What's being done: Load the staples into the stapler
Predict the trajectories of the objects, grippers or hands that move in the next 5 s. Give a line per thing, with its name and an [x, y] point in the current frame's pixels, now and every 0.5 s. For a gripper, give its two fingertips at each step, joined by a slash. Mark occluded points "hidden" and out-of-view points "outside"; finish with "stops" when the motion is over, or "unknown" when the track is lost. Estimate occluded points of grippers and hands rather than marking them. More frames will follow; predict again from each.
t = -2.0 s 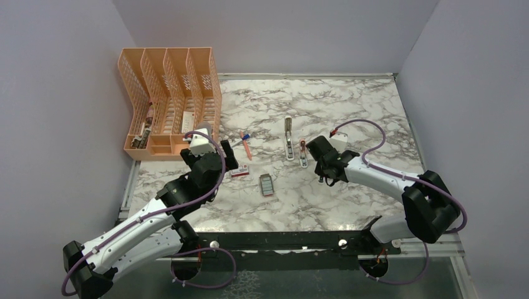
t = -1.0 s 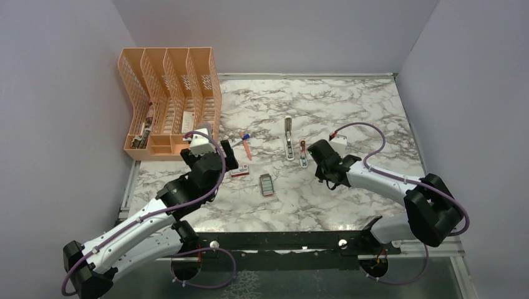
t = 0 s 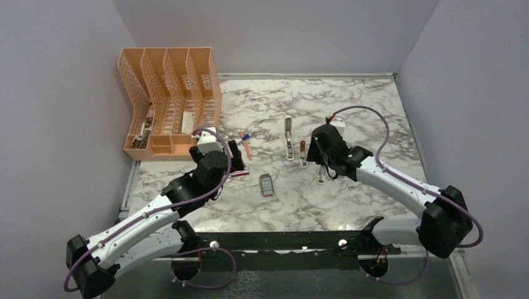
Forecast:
large white stapler: [288, 139] [288, 139] [288, 139] [288, 139] [289, 140] [289, 142] [290, 147] hidden hidden [275, 138] [274, 137]
robot's left gripper: [214, 154]/[239, 151] [248, 163]/[264, 163] [273, 153]/[281, 151] [276, 154]/[283, 152] [284, 155]/[286, 155] [286, 155]/[287, 155] [286, 155]/[287, 155] [284, 155]/[284, 155] [274, 153]/[275, 153] [255, 145]/[257, 144] [249, 143]/[260, 139]
robot's right gripper: [309, 153]/[322, 155] [298, 142]/[312, 142] [286, 120]/[300, 120] [281, 118]/[292, 116] [285, 122]/[291, 121] [286, 127]/[292, 126] [288, 146]/[294, 145] [287, 157]/[293, 156] [285, 155]/[291, 154] [273, 146]/[279, 145] [273, 131]/[289, 129]

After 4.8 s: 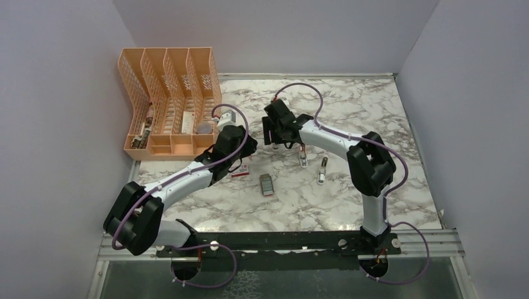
robot's left gripper: [251, 143]/[256, 141] [250, 146]/[269, 142] [260, 152]/[275, 150] [270, 158]/[281, 156] [290, 161]/[295, 161] [293, 164]/[295, 164] [294, 164]/[296, 164] [295, 164]/[295, 164] [295, 164]/[295, 164] [293, 164]/[294, 163] [285, 157]/[286, 157]
robot's right gripper: [267, 141]/[283, 139] [292, 126]/[308, 124] [296, 137]/[305, 135] [299, 141]/[303, 140] [298, 144]/[303, 144] [297, 144]/[301, 144] [296, 143]/[300, 143] [296, 148]/[301, 148] [296, 159]/[299, 159] [295, 160]/[296, 160] [295, 158]/[304, 158]

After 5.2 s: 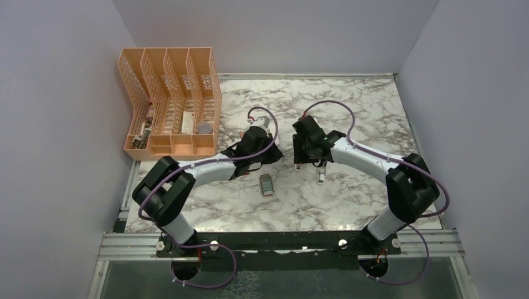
small pink stapler: [298, 162] [298, 162] hidden hidden [291, 150] [291, 150] [291, 150] hidden hidden hidden hidden
robot's left gripper: [280, 154]/[281, 154] [273, 158]/[275, 157] [272, 158]/[274, 158] [271, 154]/[272, 154] [269, 153]/[271, 152] [275, 158]/[288, 158] [293, 168]/[302, 169] [307, 168]/[311, 168] [313, 171]/[315, 171] stops
robot's right gripper: [295, 161]/[303, 160] [297, 165]/[302, 165] [297, 166]/[301, 166] [290, 155]/[295, 154] [289, 143]/[301, 143] [320, 144]/[335, 146] [322, 156]/[331, 157] [323, 157]/[328, 158] stops

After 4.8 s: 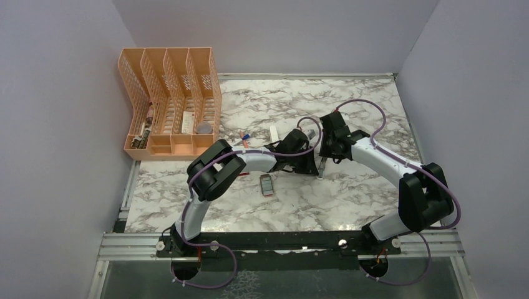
robot's left gripper: [315, 173]/[317, 173] [316, 173]/[317, 173] [316, 173]/[317, 173] [316, 173]/[317, 173] [310, 172]/[311, 172] [304, 168]/[305, 168] [301, 167]/[303, 167] [299, 168]/[300, 168] [297, 168]/[298, 168] [296, 166]/[298, 166] [287, 156]/[295, 157]
robot's right gripper: [323, 153]/[328, 154] [322, 156]/[326, 157] [320, 164]/[325, 165] [319, 174]/[323, 175] [318, 176]/[323, 176] [319, 176]/[323, 176] [317, 171]/[326, 172] [318, 168]/[325, 168] [319, 172]/[323, 172] [317, 169]/[325, 170] [314, 153]/[333, 156]

